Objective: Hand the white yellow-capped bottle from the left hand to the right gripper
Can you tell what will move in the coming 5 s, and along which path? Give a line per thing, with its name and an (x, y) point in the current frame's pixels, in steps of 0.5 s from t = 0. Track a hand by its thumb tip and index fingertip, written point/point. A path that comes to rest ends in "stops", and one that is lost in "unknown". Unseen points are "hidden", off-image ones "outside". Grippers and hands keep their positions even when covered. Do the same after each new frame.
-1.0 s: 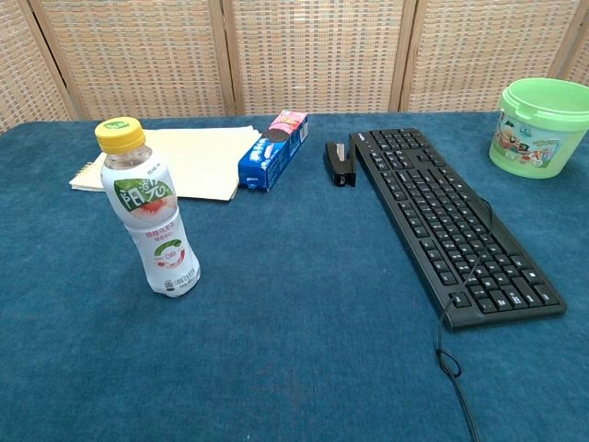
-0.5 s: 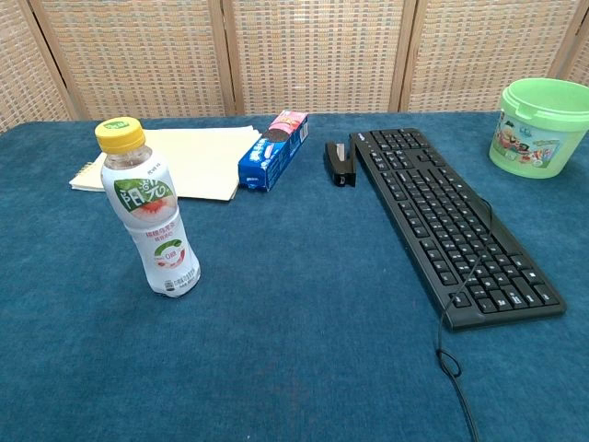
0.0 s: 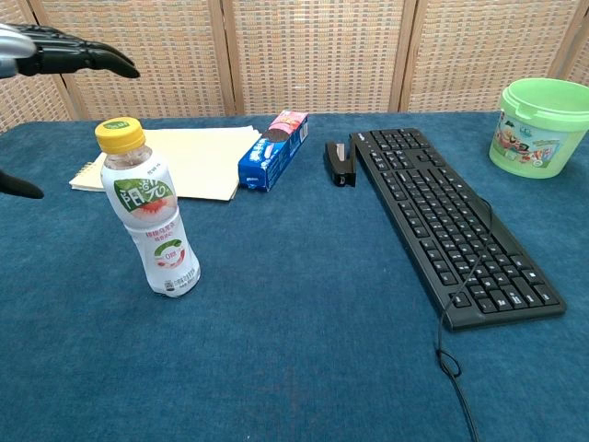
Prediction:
white bottle with yellow cap: (150, 210) (150, 210) (142, 212) (130, 198) (178, 104) (268, 52) (318, 40) (328, 42) (341, 38) (359, 34) (387, 26)
left robot hand: (42, 195)/(139, 75) (94, 212)/(185, 108) (120, 217)/(157, 161) (119, 200)/(141, 157) (161, 95)/(181, 50) (257, 25)/(271, 0) (318, 9)/(325, 0) (329, 12)/(335, 0) (343, 9)/(349, 0) (345, 7)/(355, 0) outside
right robot hand: outside outside outside outside outside (491, 154)/(452, 74) (352, 122)/(342, 62) (301, 99)/(320, 61) (302, 95)/(314, 78) (318, 78)/(320, 87) (341, 61)/(341, 78)

